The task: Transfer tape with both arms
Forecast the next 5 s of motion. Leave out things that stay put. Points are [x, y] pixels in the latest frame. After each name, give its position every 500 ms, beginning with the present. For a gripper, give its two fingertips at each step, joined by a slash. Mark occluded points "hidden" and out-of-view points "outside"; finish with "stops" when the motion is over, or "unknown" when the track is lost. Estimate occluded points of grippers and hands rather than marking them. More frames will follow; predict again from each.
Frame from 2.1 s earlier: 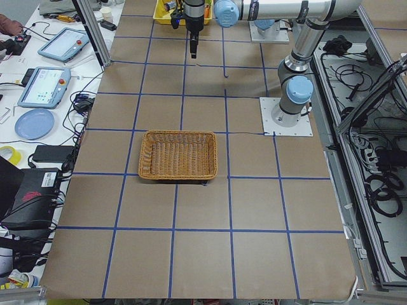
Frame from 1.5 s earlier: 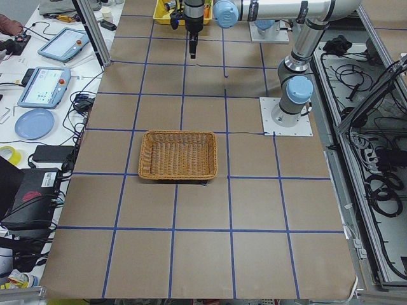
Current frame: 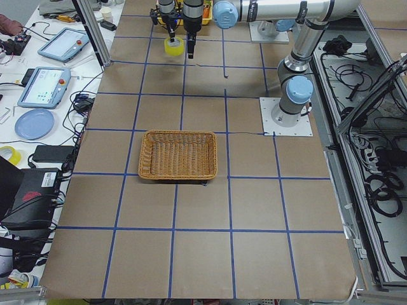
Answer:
yellow tape roll: [174, 46] [185, 52] [196, 58] [204, 62] [204, 62] [204, 62] [204, 62] [204, 62] [204, 62] [204, 61] [196, 67]
left gripper: [172, 43]/[172, 39] [183, 49]/[183, 45] [194, 54]/[194, 51] [202, 59]/[202, 56] outside outside outside outside outside outside outside
right gripper: [191, 58]/[191, 55] [190, 59]/[190, 56] [190, 60]/[190, 57] [188, 61]/[188, 57] [183, 62]/[183, 58] [185, 63]/[185, 59] [194, 65]/[194, 61] [202, 67]/[202, 63] [202, 67]/[202, 63] [202, 67]/[202, 63] [195, 74]/[195, 71]

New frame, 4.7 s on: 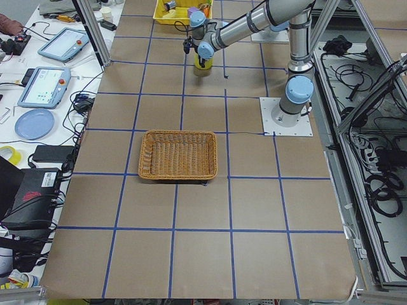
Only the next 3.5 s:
yellow tape roll: [203, 61] [190, 72] [176, 84] [170, 102] [172, 128] [174, 153] [175, 161] [175, 161]
right gripper: [202, 67]/[202, 64] [189, 80]/[189, 77] [176, 94]/[175, 90] [170, 113]/[169, 109] [171, 137]/[171, 133] [173, 161]/[173, 158] [171, 134]/[171, 129] [169, 85]/[169, 80]

